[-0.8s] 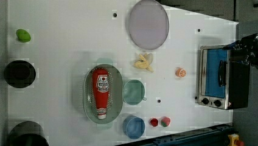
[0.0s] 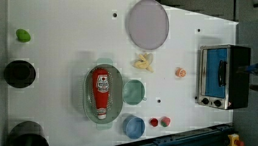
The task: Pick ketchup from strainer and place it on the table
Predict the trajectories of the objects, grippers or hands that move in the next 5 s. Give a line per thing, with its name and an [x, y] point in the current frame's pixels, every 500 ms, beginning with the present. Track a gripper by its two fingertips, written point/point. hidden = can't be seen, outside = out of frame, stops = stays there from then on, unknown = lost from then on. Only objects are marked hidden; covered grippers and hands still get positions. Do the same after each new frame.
red ketchup bottle: [101, 91] [101, 91] [101, 91] [101, 91] [101, 91] [100, 91] [98, 90] [103, 93] [116, 93] [145, 81] [179, 64]
black robot gripper: [236, 70]/[246, 70] [173, 74]/[194, 82] [123, 100]/[143, 103] [102, 99]/[118, 101] [94, 98]/[109, 98] [91, 95]/[105, 95] [91, 92]/[103, 93] [97, 93]/[107, 93] [109, 92]/[120, 93] [138, 80]/[149, 81] [174, 63]/[185, 64]

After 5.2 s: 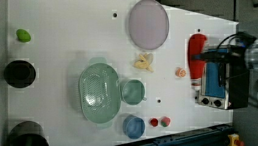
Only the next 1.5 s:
red ketchup bottle: [197, 59] [211, 67] [192, 76] [173, 78]
black robot gripper: [191, 57]/[202, 58] [206, 63]/[215, 64] [189, 72]/[197, 73] [175, 74]/[181, 74]

